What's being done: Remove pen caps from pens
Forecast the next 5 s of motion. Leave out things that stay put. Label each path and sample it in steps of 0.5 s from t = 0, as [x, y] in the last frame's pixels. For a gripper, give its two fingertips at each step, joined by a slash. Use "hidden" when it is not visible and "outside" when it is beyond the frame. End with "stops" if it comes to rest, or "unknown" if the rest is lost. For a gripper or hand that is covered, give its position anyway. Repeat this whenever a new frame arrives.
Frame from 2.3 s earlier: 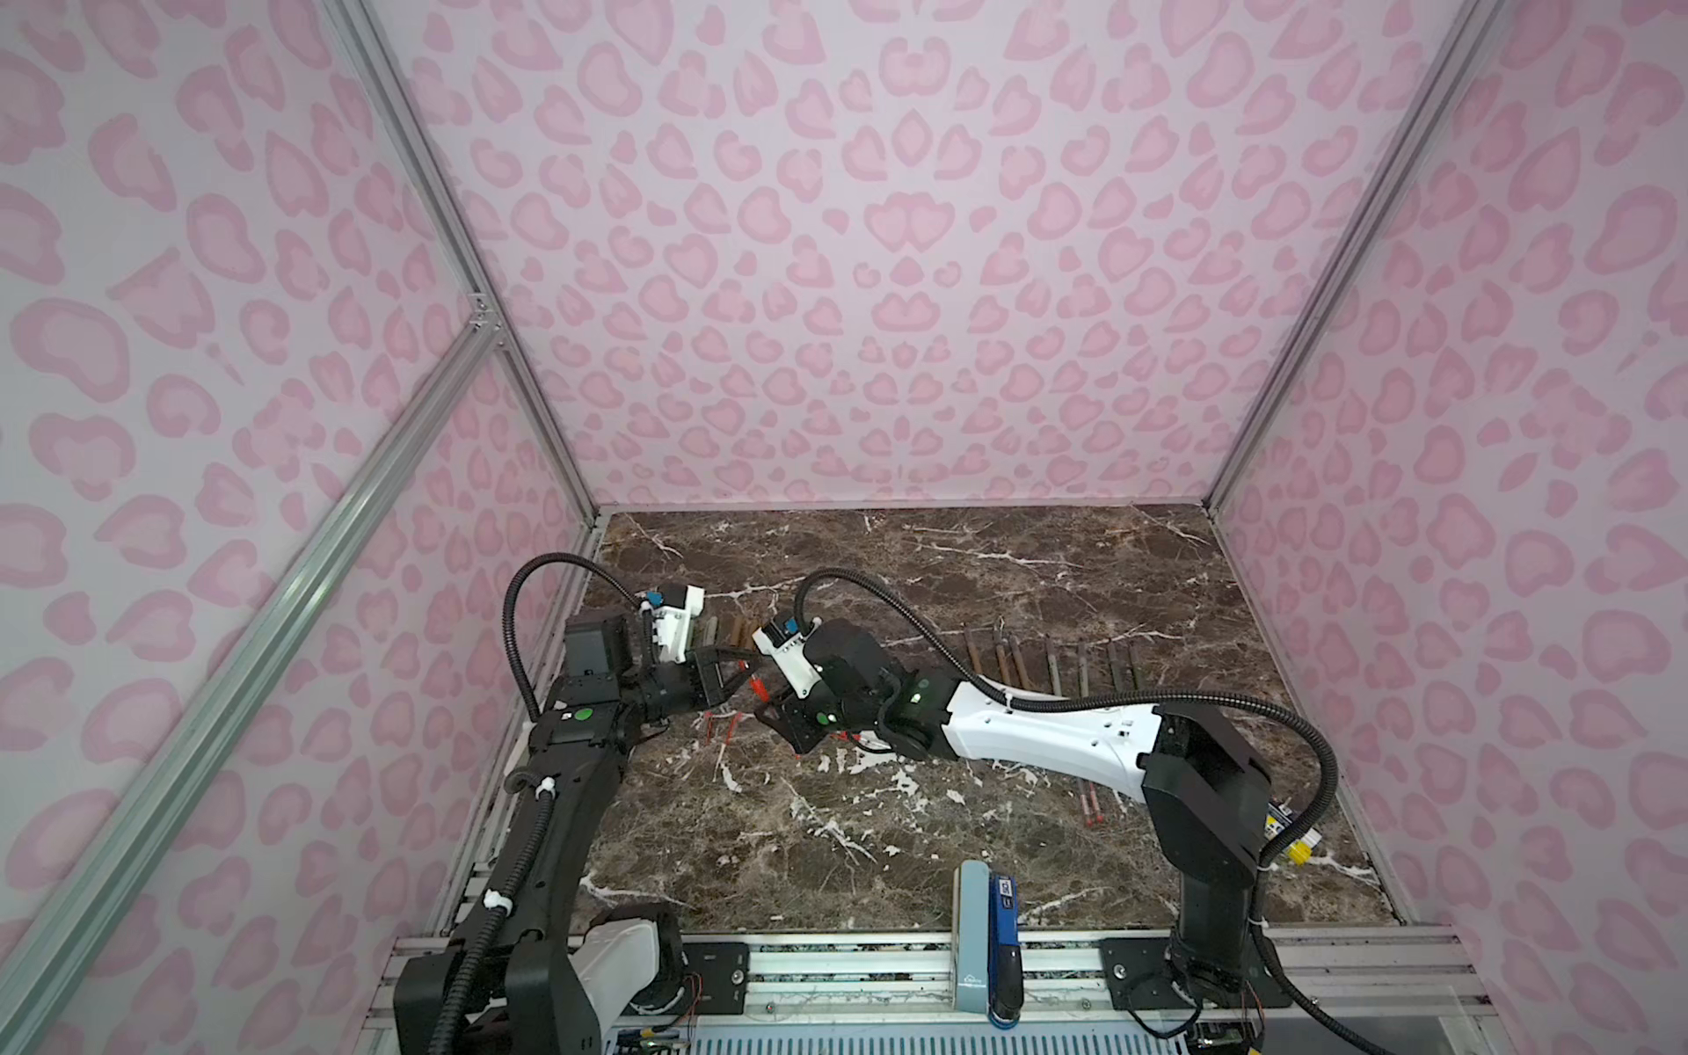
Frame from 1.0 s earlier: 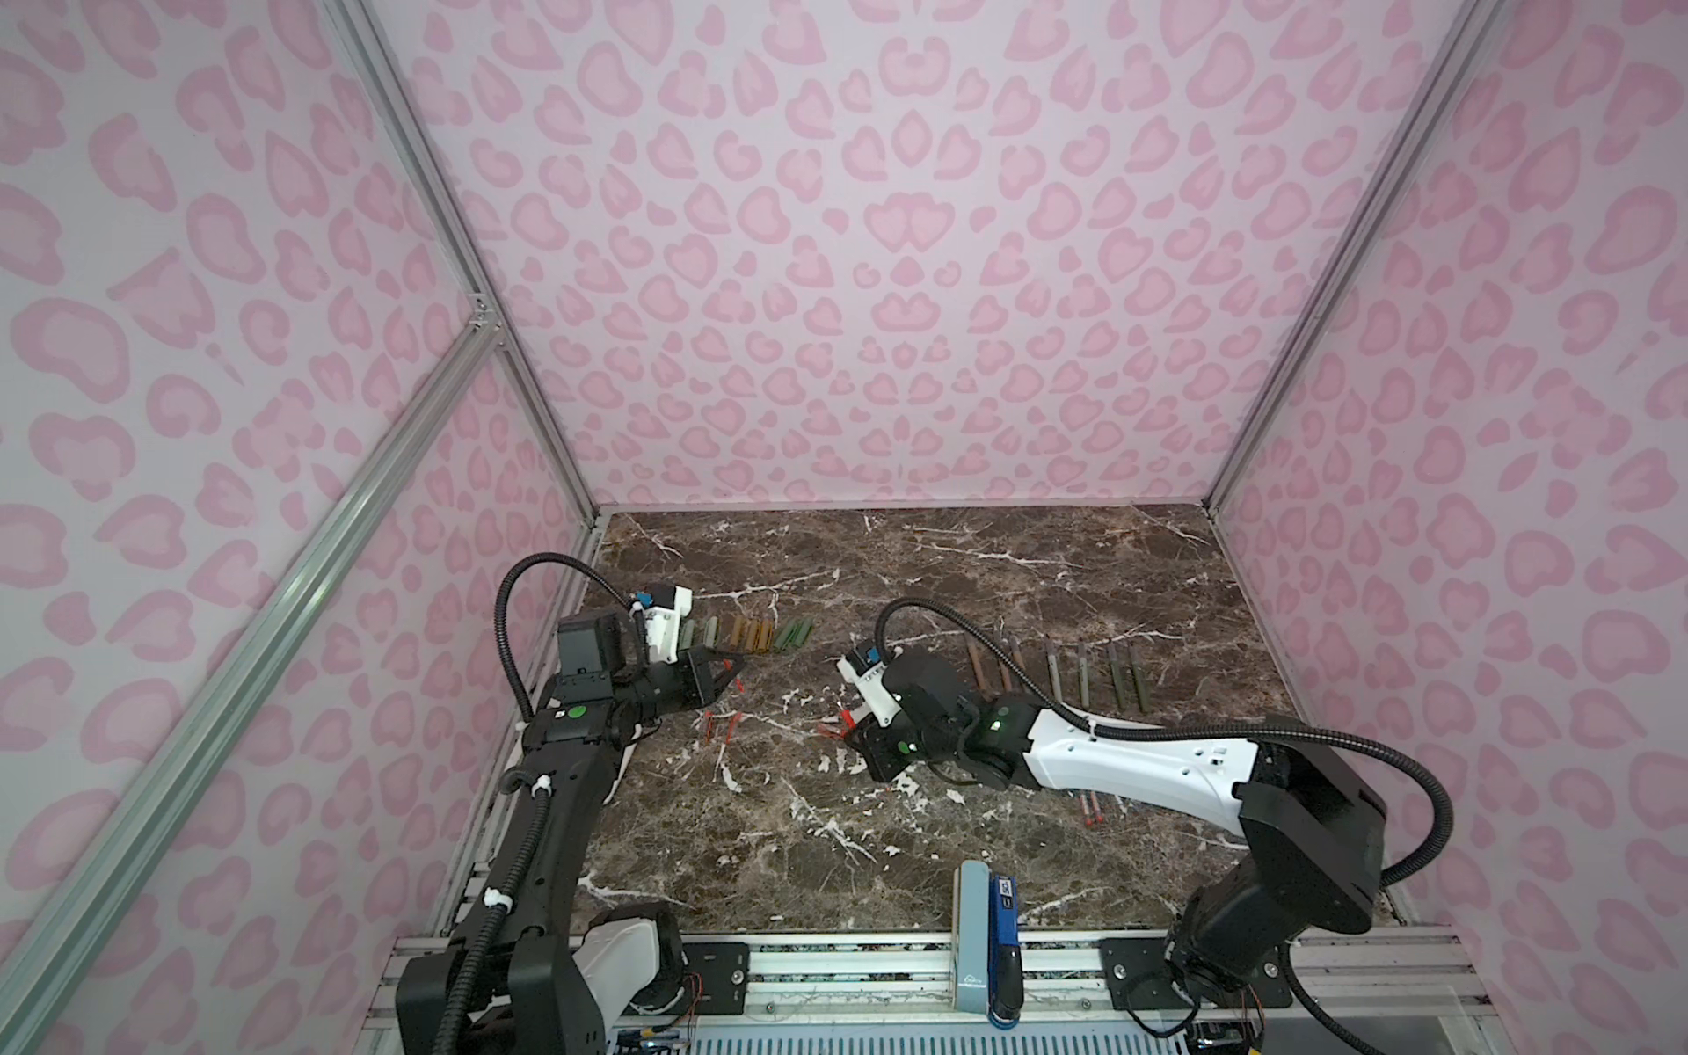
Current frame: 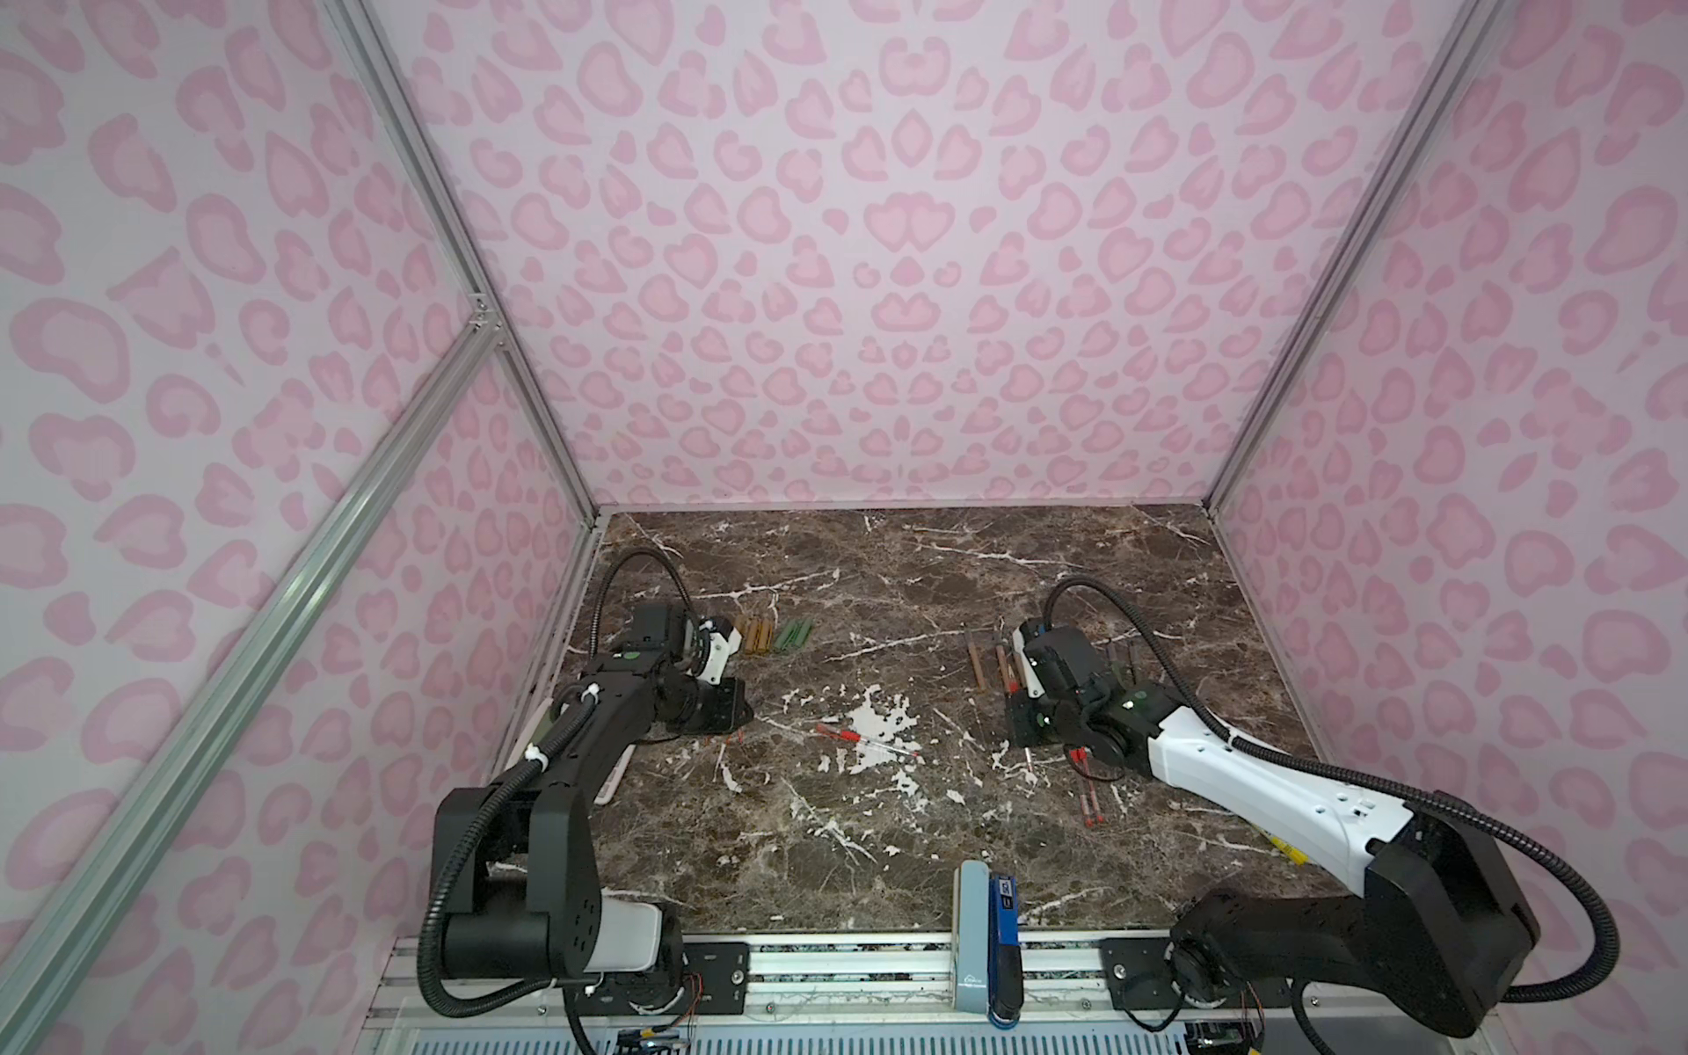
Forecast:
red pen: [1013, 720] [1033, 738] [1046, 752] [1058, 765] stops
red pen cap: [823, 731] [823, 731] [823, 731] [823, 731] [823, 731] [823, 731] [823, 731] [823, 731] [823, 731] [826, 726] [839, 692]
robot's left gripper: [746, 716]/[751, 716] [752, 736]/[758, 736] [744, 729]/[757, 730] [732, 708]/[764, 710] [710, 699]/[757, 704] [681, 681]/[732, 681] stops
robot's right gripper: [1010, 713]/[1014, 712] [1036, 730]/[1040, 730] [1037, 742]/[1040, 742] [1038, 749]/[1041, 749] [1046, 757]/[1050, 757] [1045, 759]/[1064, 758] [989, 729]/[1017, 723] [867, 752]/[891, 729] [867, 756]/[884, 737] [872, 747]/[875, 743] [882, 729]/[884, 728]

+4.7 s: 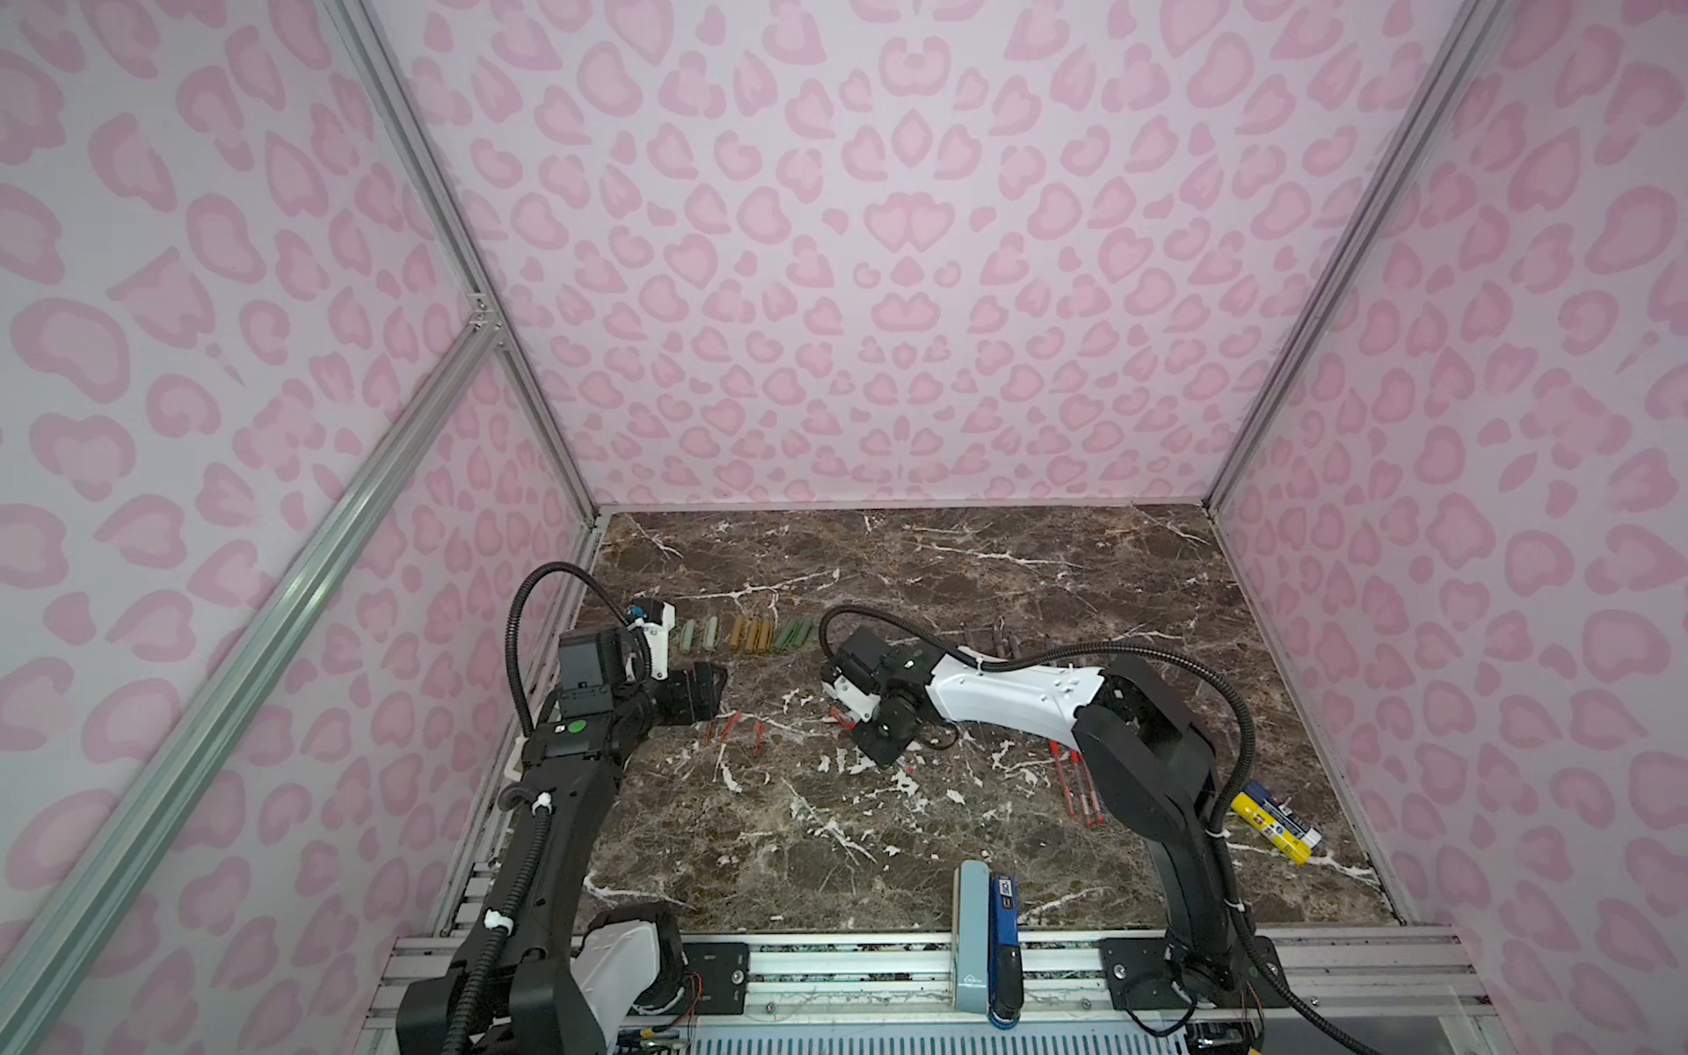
red pen: [860, 731] [862, 702] [819, 694] [789, 696] [779, 699] [778, 702] [781, 717] [820, 732] [896, 728] [982, 719] [1020, 736]
red pen cap: [831, 720] [844, 673] [803, 663] [773, 666] [763, 670] [761, 673] [761, 688] [756, 686] [761, 686] [778, 708] [776, 727]
robot's left gripper: [672, 676]/[725, 674] [689, 672]/[737, 669] [734, 670]/[766, 665] [770, 671]/[782, 668] [768, 660]/[773, 659] [768, 665]/[772, 664] [767, 674]/[770, 673] [753, 656]/[757, 654] [760, 675]/[764, 674] [777, 709]/[782, 708] [775, 726]/[784, 726]
robot's right gripper: [876, 744]/[878, 742] [874, 716]/[876, 714] [837, 698]/[839, 697] [790, 712]/[792, 711] [782, 721]/[784, 719] [769, 723]/[783, 713] [783, 733]/[786, 732] [833, 761]/[836, 759] [889, 736]/[892, 735] [990, 732]/[993, 732] [1017, 747]/[1020, 747]

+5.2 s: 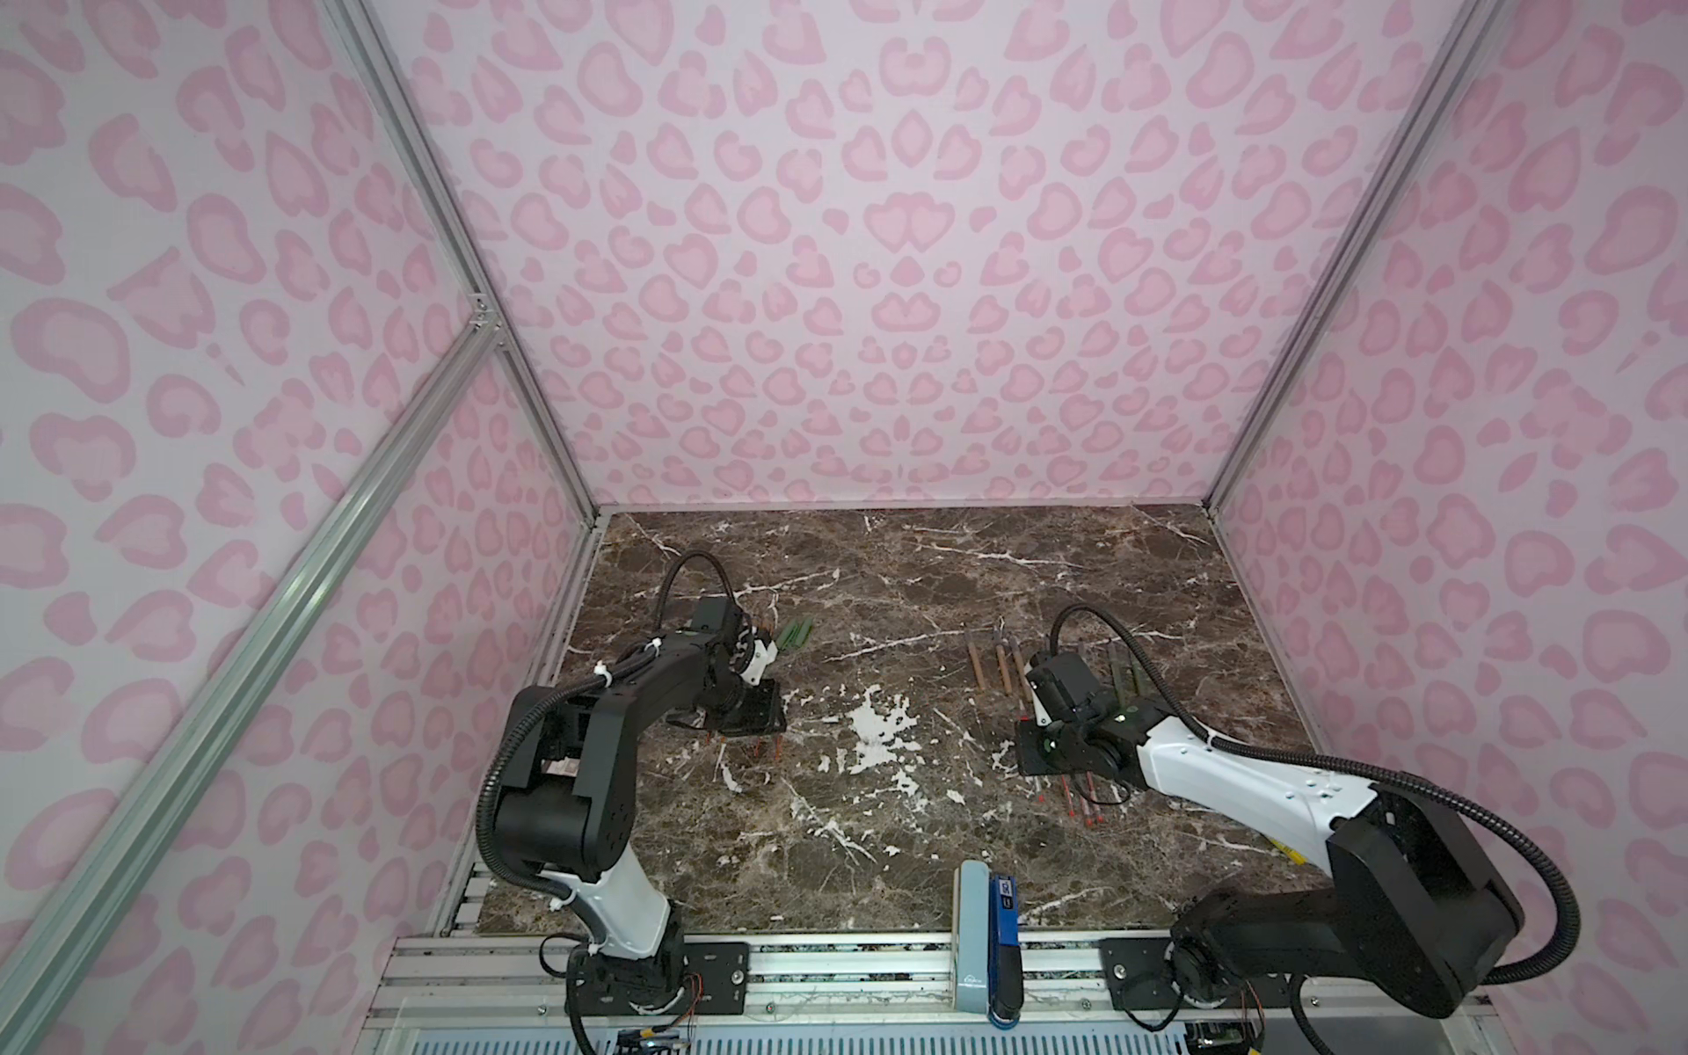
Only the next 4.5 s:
robot's left gripper: [769, 729]/[786, 728] [754, 709]/[787, 710] [711, 670]/[773, 681] [685, 651]/[747, 659] [675, 643]/[739, 649] [652, 640]/[717, 637] [647, 646]/[711, 640] [652, 659]/[717, 654] [640, 647]/[706, 637] [639, 649]/[705, 639]
robot's right gripper: [1023, 750]/[1027, 750] [1038, 761]/[1044, 761] [1037, 741]/[1057, 741] [1087, 681]/[1152, 686] [1112, 683]/[1183, 686] [1129, 653]/[1199, 664] [1124, 638]/[1192, 652] stops

